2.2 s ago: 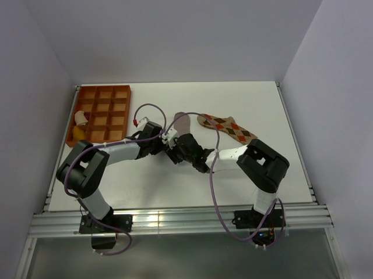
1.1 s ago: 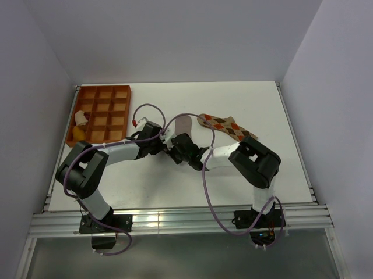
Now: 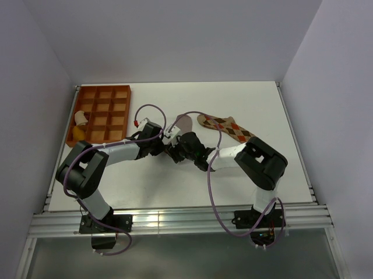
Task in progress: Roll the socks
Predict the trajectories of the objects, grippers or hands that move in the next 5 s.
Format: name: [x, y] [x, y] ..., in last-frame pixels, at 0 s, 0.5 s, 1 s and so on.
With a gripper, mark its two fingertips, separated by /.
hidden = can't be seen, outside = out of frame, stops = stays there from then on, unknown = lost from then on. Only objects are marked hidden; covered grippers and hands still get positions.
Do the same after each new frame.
taupe sock with striped cuff: [181, 135] [181, 135] [181, 136] [182, 136] [185, 137] [188, 137] stops
robot's left gripper: [165, 149]/[166, 148] [165, 149]/[166, 148] [164, 149]/[165, 148] [158, 151]/[163, 147] [159, 150]/[164, 145] [165, 152]/[170, 148] [169, 149]/[174, 145] [173, 147]/[176, 145] [176, 145]/[176, 145] [174, 146]/[174, 146] [172, 146]/[172, 146]
robot's right gripper: [168, 153]/[175, 146] [167, 155]/[172, 149] [169, 154]/[170, 153] [169, 154]/[170, 153] [176, 151]/[177, 150] [179, 152]/[180, 152] [179, 151]/[180, 152] [179, 151]/[179, 152] [180, 150]/[183, 151] [180, 148]/[187, 145] [176, 154]/[182, 148]

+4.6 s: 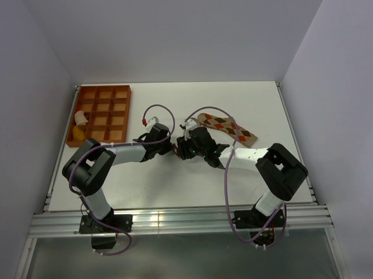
robot's left gripper: [173, 146]/[173, 146] [172, 147]/[172, 147] [172, 147]/[172, 147] [172, 147]/[172, 147] [172, 147]/[172, 147] [171, 146]/[171, 146] [170, 146]/[170, 146] [166, 148]/[168, 146] [162, 146]/[167, 141] [168, 145]/[173, 140] [175, 150]/[181, 145]
robot's right gripper: [177, 151]/[185, 147] [176, 152]/[182, 147] [179, 155]/[186, 150] [179, 156]/[185, 150] [171, 161]/[177, 153] [173, 156]/[177, 151] [174, 154]/[174, 154] [173, 153]/[173, 153] [178, 150]/[178, 150] [185, 151]/[185, 151] [187, 152]/[187, 152]

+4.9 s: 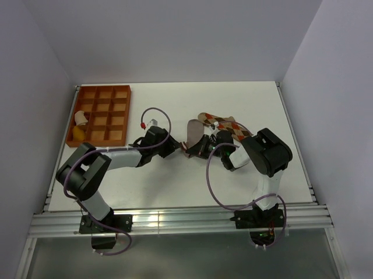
taupe sock with striped cuff: [194, 139] [196, 142] [196, 143] [197, 144] [194, 143] [187, 140] [180, 137] stops
robot's left gripper: [174, 149]/[180, 145] [176, 151]/[182, 146] [179, 152]/[184, 148] [184, 150]/[184, 150] [178, 148]/[178, 148] [164, 146]/[164, 146] stops
robot's right gripper: [187, 152]/[187, 152] [186, 155]/[186, 155] [187, 155]/[187, 155] [188, 154]/[188, 154] [194, 138]/[197, 138] [184, 127]/[188, 127] [182, 139]/[189, 136] [169, 154]/[176, 148] [164, 152]/[170, 146] [165, 155]/[170, 150] [166, 152]/[169, 150]

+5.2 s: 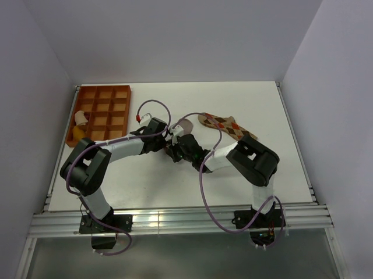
taupe sock with striped cuff: [178, 137] [182, 137] [186, 136] [186, 136] [185, 136] [182, 133] [179, 132] [177, 132] stops
robot's left gripper: [164, 144]/[164, 144] [160, 147]/[169, 141] [165, 145]/[173, 140] [166, 145]/[173, 140] [170, 143]/[172, 141] [169, 138]/[169, 138] [163, 133]/[163, 133] [161, 137]/[161, 137] stops
robot's right gripper: [167, 152]/[167, 152] [173, 152]/[173, 152] [178, 150]/[178, 150] [177, 150]/[177, 150] [176, 150]/[176, 150] [180, 144]/[184, 145] [178, 142]/[184, 140] [166, 149]/[173, 144] [163, 151]/[169, 144] [162, 150]/[167, 146] [164, 148]/[164, 148]

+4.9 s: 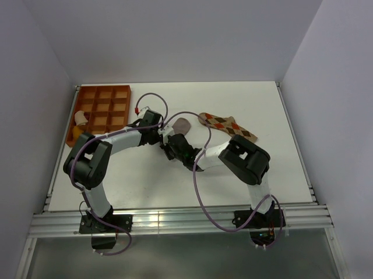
robot's left gripper: [162, 139]/[162, 139] [153, 144]/[161, 138] [155, 145]/[162, 139] [156, 144]/[163, 138] [158, 146]/[163, 141] [161, 143]/[161, 143] [162, 143]/[162, 143] [162, 143]/[162, 143] [162, 143]/[163, 143] [156, 148]/[162, 143] [153, 150]/[160, 144]
robot's right gripper: [164, 148]/[164, 148] [167, 146]/[167, 146] [168, 148]/[168, 148] [167, 150]/[167, 150] [167, 150]/[167, 150] [169, 147]/[172, 147] [166, 147]/[172, 142] [164, 154]/[170, 148] [164, 152]/[168, 149] [165, 151]/[165, 151] [170, 148]/[170, 148]

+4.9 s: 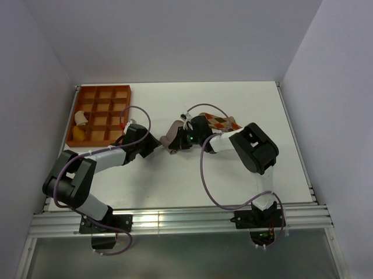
taupe sock with striped cuff: [173, 137] [174, 137] [173, 137] [173, 137] [172, 137] [171, 137] [170, 138] [168, 137] [167, 137] [165, 138] [164, 140]
robot's left gripper: [153, 149]/[160, 143] [156, 146]/[163, 140] [159, 144]/[163, 140] [162, 142]/[162, 142] [161, 142]/[161, 142] [161, 143]/[161, 143] [161, 143]/[161, 143] [158, 145]/[162, 142] [147, 149]/[156, 141] [150, 150]/[158, 141] [153, 148]/[160, 141]
robot's right gripper: [169, 147]/[169, 147] [169, 148]/[169, 148] [168, 149]/[168, 149] [171, 145]/[175, 144] [167, 156]/[173, 149] [164, 158]/[170, 150] [165, 155]/[169, 149] [165, 153]/[165, 153] [166, 150]/[166, 150] [166, 151]/[166, 151] [165, 153]/[165, 153]

